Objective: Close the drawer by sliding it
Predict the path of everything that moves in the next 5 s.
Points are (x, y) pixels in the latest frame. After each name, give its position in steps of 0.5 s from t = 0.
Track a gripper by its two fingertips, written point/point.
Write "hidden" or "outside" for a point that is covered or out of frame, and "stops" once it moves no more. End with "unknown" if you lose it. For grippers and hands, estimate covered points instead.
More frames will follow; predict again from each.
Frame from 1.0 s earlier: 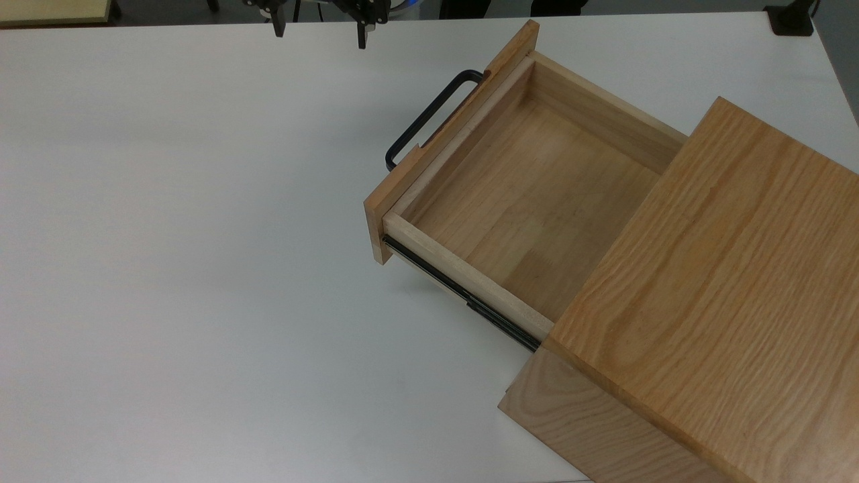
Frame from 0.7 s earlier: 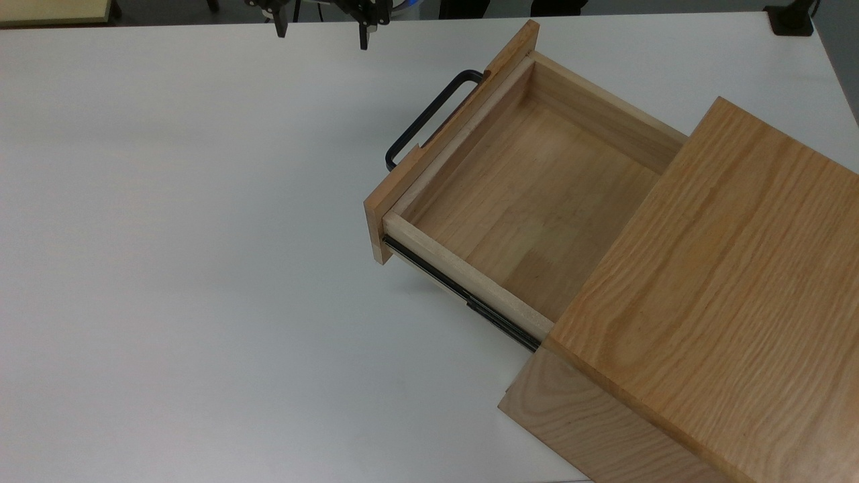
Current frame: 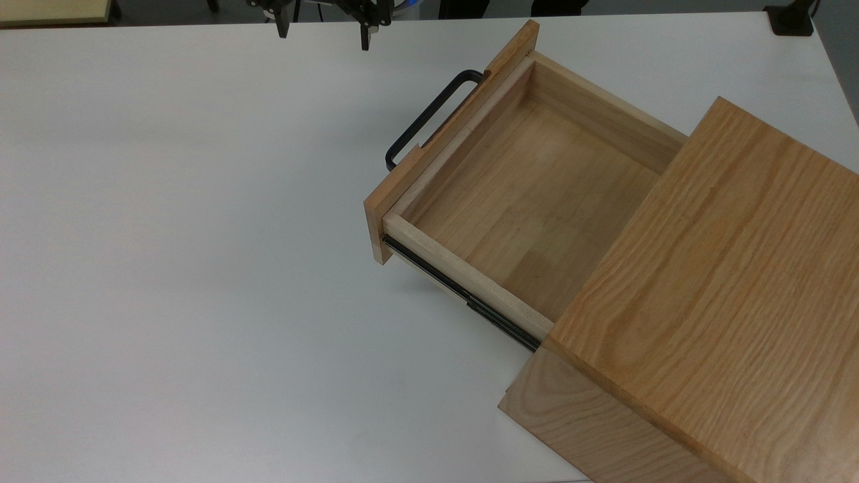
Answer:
wooden drawer with black handle: (537, 195) (537, 195) (537, 195) (537, 195) (537, 195) (537, 195) (551, 203) (613, 243) (682, 287) (711, 306) (711, 306)
gripper: (292, 37)/(365, 48) (293, 37)/(366, 49) (292, 38)/(365, 50) (297, 42)/(359, 52) (326, 71)/(343, 71) (366, 110)/(368, 109) (420, 145)/(420, 145) (489, 197)/(489, 196) (574, 217)/(575, 216) (595, 219)/(596, 219) (588, 221)/(589, 221)

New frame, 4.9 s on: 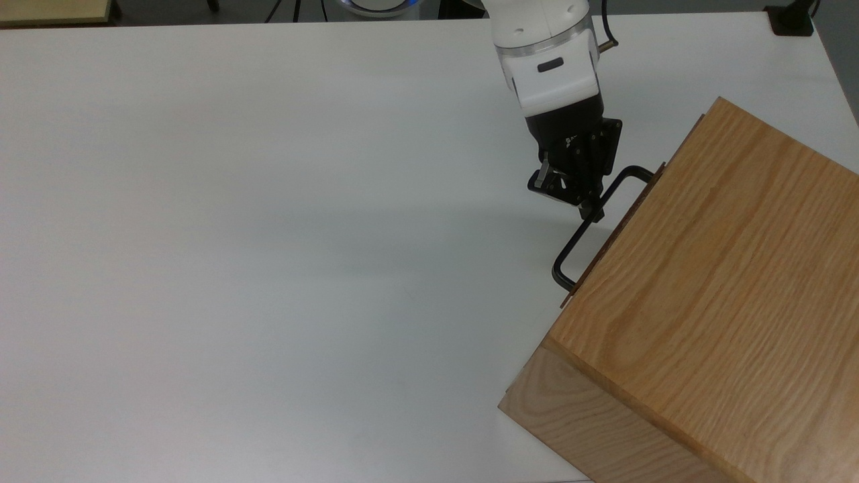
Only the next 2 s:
gripper: (595, 220)/(595, 219) (480, 204)/(481, 203) (370, 118)/(372, 118) (324, 60)/(339, 62) (262, 37)/(335, 51)

